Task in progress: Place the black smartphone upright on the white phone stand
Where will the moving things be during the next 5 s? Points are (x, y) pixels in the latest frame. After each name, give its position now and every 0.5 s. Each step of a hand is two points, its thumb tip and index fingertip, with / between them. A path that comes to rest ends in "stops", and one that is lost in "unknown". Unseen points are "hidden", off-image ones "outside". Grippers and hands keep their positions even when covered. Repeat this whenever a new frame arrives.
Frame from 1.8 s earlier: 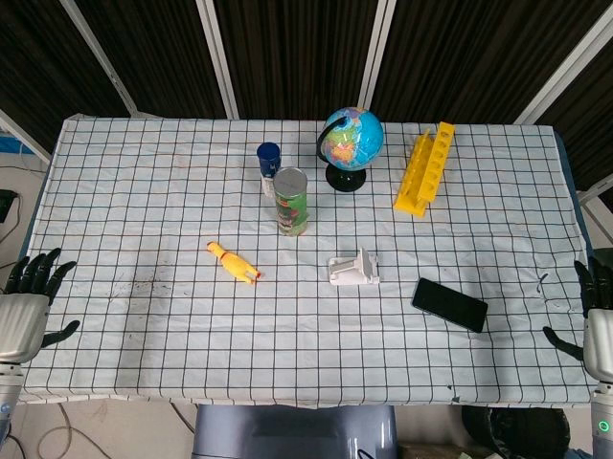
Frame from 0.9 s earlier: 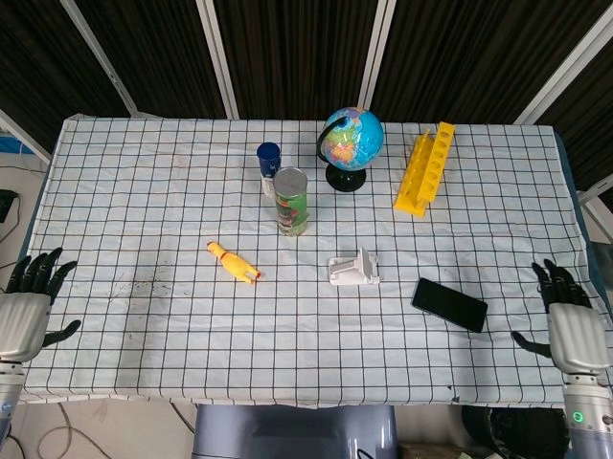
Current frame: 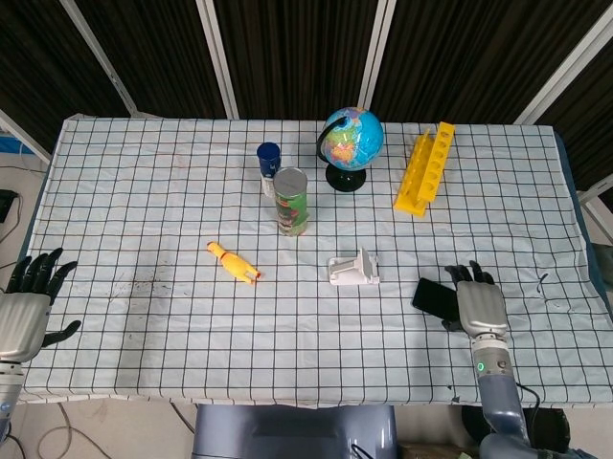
black smartphone: (449, 305) (449, 305) (449, 305) (449, 305) (449, 305) (450, 303) (450, 301) (451, 300) (453, 297) (451, 283) (417, 263)
right robot hand: (443, 322)/(446, 268) (441, 327)/(446, 275) (438, 327)/(443, 279) (440, 326)/(448, 282) (440, 324)/(448, 282) (439, 319)/(446, 281) (439, 316)/(445, 280) (439, 315)/(447, 279) (442, 312)/(450, 275) (443, 299)/(454, 262) (410, 282)/(416, 247)

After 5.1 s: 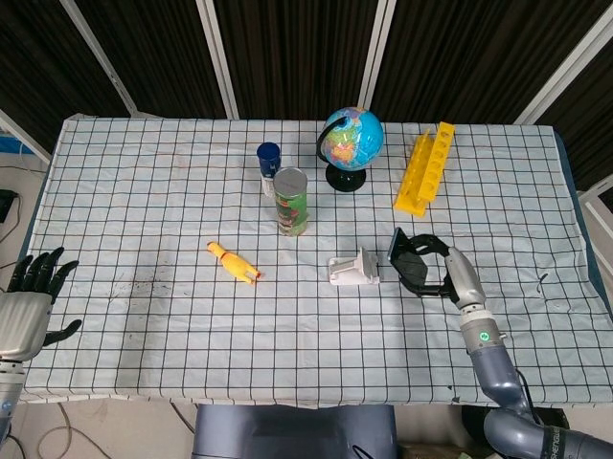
black smartphone: (409, 258) (384, 244) (368, 236) (364, 240) (360, 246) (359, 249) (359, 251) (359, 252) (359, 254) stops
right robot hand: (401, 278)/(406, 244) (379, 265)/(380, 230) (364, 257)/(364, 223) (360, 260)/(361, 226) (355, 264)/(357, 230) (355, 268)/(357, 234) (355, 269)/(357, 236) (355, 271)/(358, 239) (354, 273)/(358, 241) (354, 277)/(360, 242) (354, 279)/(363, 238)

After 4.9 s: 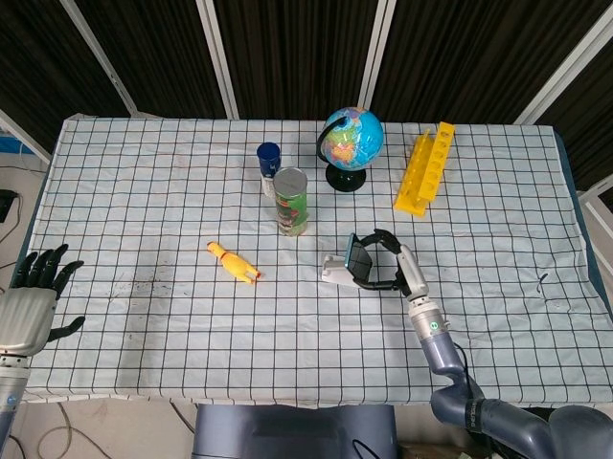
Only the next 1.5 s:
right robot hand: (353, 279)/(361, 242) (355, 279)/(369, 228) (362, 281)/(385, 219) (409, 278)/(435, 215)

